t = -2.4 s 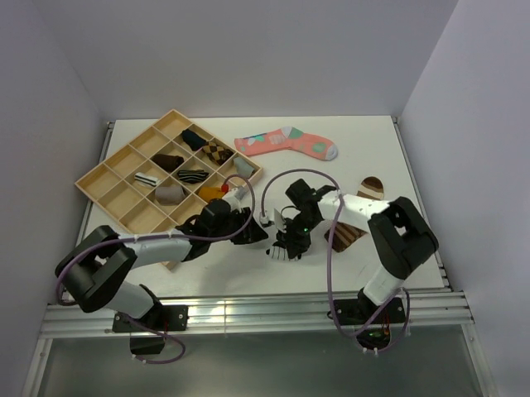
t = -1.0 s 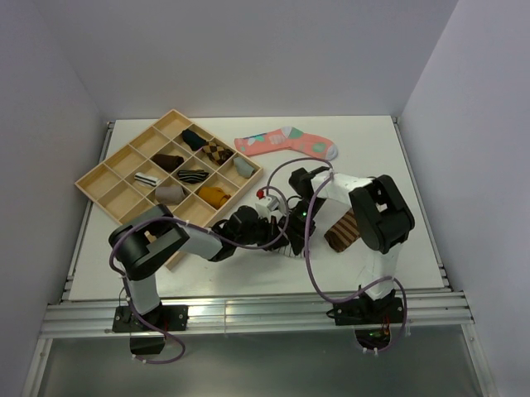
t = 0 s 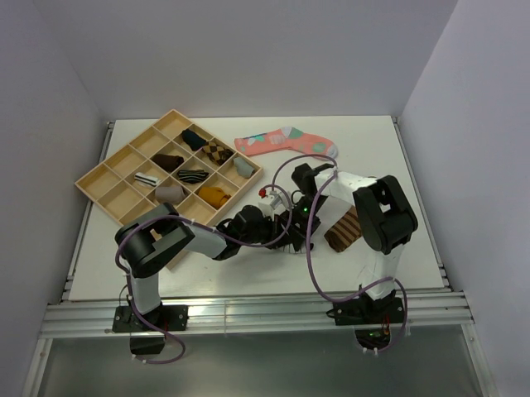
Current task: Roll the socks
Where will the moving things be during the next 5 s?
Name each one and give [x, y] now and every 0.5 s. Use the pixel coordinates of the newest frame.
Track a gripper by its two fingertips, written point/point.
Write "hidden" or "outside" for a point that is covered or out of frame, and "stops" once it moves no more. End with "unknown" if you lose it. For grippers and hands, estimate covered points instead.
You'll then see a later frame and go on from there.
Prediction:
robot's left gripper: [291, 240]/[291, 240] [292, 238]/[292, 238] [292, 237]/[292, 237] [293, 236]/[293, 236] [293, 236]/[293, 236] [291, 237]/[292, 237] [274, 241]/[282, 240] [281, 255]/[289, 250] [290, 252]/[294, 245] [290, 249]/[294, 240] [290, 248]/[294, 239]
robot's right gripper: [295, 250]/[303, 242] [297, 245]/[305, 236] [299, 242]/[306, 232] [300, 237]/[308, 225] [300, 241]/[305, 234] [301, 241]/[301, 241] [299, 243]/[299, 243] stops

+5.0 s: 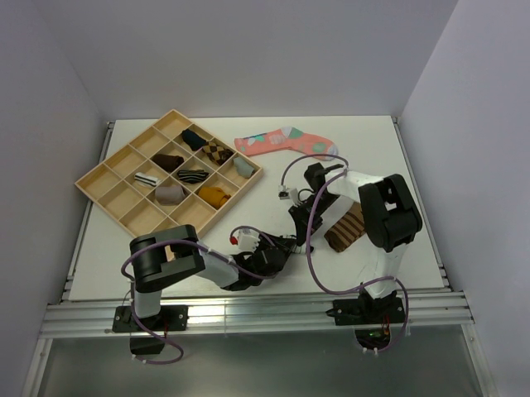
white sock with black stripes: [295, 245] [297, 245] [300, 246] [299, 245] [297, 242] [268, 229] [213, 195] [193, 216] stops
robot's left gripper: [290, 248]/[294, 239] [291, 248]/[295, 239] [293, 247]/[296, 239] [296, 245]/[298, 242] [291, 241]/[292, 238] [269, 222]/[272, 220] [207, 190]/[209, 187] [188, 216]/[191, 212] [191, 210]/[194, 207] [190, 212]/[193, 208] [184, 215]/[191, 205]
robot's right gripper: [299, 244]/[299, 244] [300, 245]/[300, 245] [302, 247]/[302, 247] [305, 249]/[305, 247] [308, 232]/[312, 225] [318, 197]/[328, 188] [325, 192]/[335, 183] [324, 192]/[334, 183] [326, 194]/[335, 185] [327, 198]/[336, 190] [328, 202]/[336, 194]

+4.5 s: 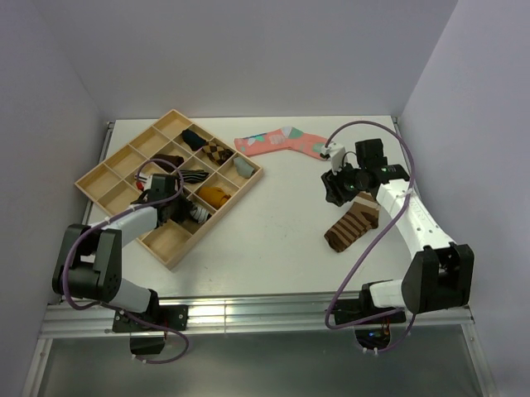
brown striped sock: [357, 217] [357, 217] [357, 217] [357, 217] [357, 217] [357, 217] [357, 217] [357, 217] [357, 217] [347, 215] [318, 217]
robot's left gripper: [190, 212]/[194, 207] [184, 215]/[191, 205] [183, 202]/[191, 192] [200, 198]/[209, 189] [202, 196]/[211, 187] [203, 195]/[211, 187] [203, 195]/[211, 186] [204, 196]/[212, 187] [205, 197]/[213, 188] [206, 198]/[214, 190] [202, 199]/[210, 192]
robot's right gripper: [327, 199]/[336, 191] [328, 203]/[336, 195] [335, 219]/[343, 211] [337, 244]/[345, 233] [330, 247]/[338, 236] [329, 245]/[338, 234] [329, 245]/[339, 235] [330, 250]/[338, 240] [332, 248]/[338, 240] [331, 243]/[332, 241] [282, 243]/[282, 243]

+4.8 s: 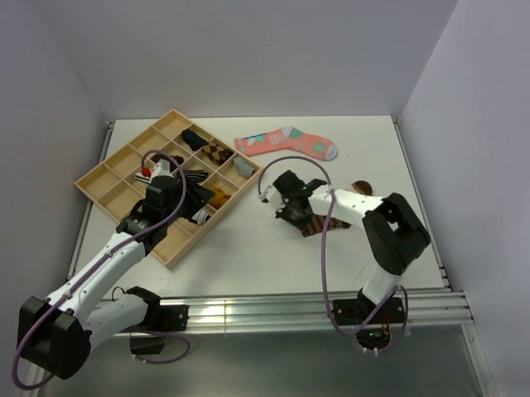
brown striped sock: [335, 213] [291, 225] [290, 230] [291, 231] [291, 231] [291, 229] [291, 227] [291, 226] [290, 224] [290, 224] [292, 228]
robot's left gripper: [205, 200]/[213, 192] [203, 202]/[209, 197] [233, 231]/[234, 231] [266, 245]/[271, 247] [274, 247]/[281, 251] [278, 251]/[283, 255] [275, 253]/[280, 256] [282, 254]/[282, 254] [281, 252]/[281, 252] [283, 254]/[283, 254] [283, 259]/[283, 259]
robot's right gripper: [300, 227]/[300, 227] [281, 262]/[281, 262] [285, 263]/[286, 263] [285, 264]/[285, 264] [286, 264]/[286, 263] [287, 264]/[288, 263] [287, 263]/[288, 263] [288, 263]/[288, 262] [287, 244]/[291, 238] [301, 228]/[306, 220] [294, 256]/[294, 244]

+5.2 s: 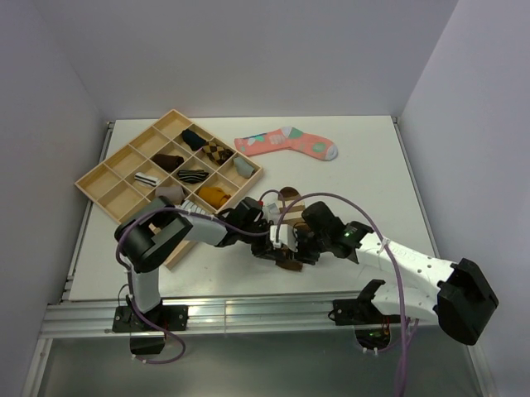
robot's left gripper: [284, 260]/[284, 260] [286, 261]/[286, 261] [286, 260]/[286, 260] [280, 256]/[285, 254] [264, 248]/[269, 248] [279, 244]/[285, 247] [285, 245]/[291, 249] [287, 248]/[292, 252] [291, 251]/[291, 251] [293, 251]/[293, 251] [297, 254]/[297, 254]
robot's right gripper: [293, 260]/[292, 248] [293, 274]/[290, 262] [292, 268]/[292, 263] [296, 261]/[296, 259] [292, 258]/[292, 256] [294, 255]/[295, 255] [295, 257]/[296, 257] [297, 256]/[297, 255] [298, 256]/[298, 255] [303, 241]/[305, 237] [314, 241]/[316, 235]

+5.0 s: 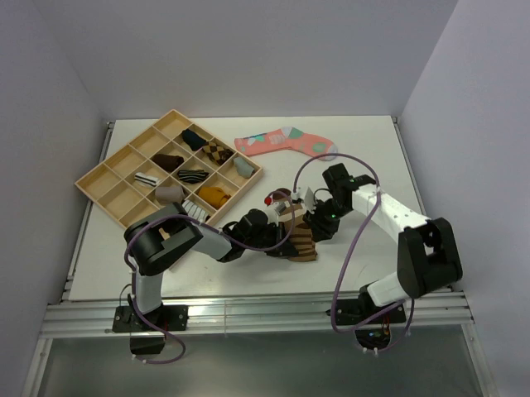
robot's left gripper: [297, 254]/[297, 254] [298, 259]/[298, 259] [292, 262]/[292, 262] [289, 255]/[289, 255] [291, 254]/[291, 254] [291, 254]/[291, 254] [291, 254]/[291, 254] [289, 252]/[291, 251] [276, 241]/[279, 240] [285, 233]/[290, 235] [292, 244]/[297, 247]
robot's right gripper: [314, 241]/[316, 235] [312, 243]/[313, 235] [316, 221]/[319, 214] [307, 249]/[308, 240] [307, 265]/[306, 255] [303, 267]/[302, 257] [301, 263]/[301, 256] [301, 258]/[301, 258] [304, 255]/[304, 255] stops

